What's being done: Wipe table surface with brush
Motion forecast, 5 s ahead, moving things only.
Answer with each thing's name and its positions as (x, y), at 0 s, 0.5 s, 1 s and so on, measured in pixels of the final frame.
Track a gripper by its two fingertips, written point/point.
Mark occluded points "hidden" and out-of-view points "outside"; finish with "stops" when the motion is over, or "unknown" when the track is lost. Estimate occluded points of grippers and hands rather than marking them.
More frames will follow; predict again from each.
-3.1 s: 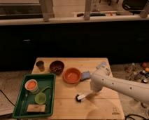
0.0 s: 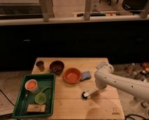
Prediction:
white brush with black bristles: (91, 93) (90, 96) (89, 99) (91, 101) (89, 97) (87, 100) (87, 102) (90, 98) (86, 100) (88, 103) (90, 100)
robot's right gripper: (99, 90)/(99, 89) (97, 92)/(96, 91) (96, 98)/(95, 97) (98, 97)/(97, 96) (96, 92)/(96, 91) (92, 94)/(91, 93) (97, 97)/(96, 96) (99, 93)/(99, 92) (92, 92)/(91, 92) (94, 98)/(93, 97) (98, 93)/(97, 92)

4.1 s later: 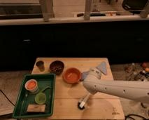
white brush with black bristles: (85, 100) (89, 103) (90, 98) (87, 98) (87, 103) (90, 101) (90, 97) (87, 99) stops
robot's right gripper: (92, 94)/(91, 93) (95, 98)/(94, 97) (98, 92)/(97, 91) (93, 90)/(92, 90) (92, 97)/(91, 97) (98, 94)/(98, 93) (95, 91)/(94, 91) (93, 94)/(92, 93) stops

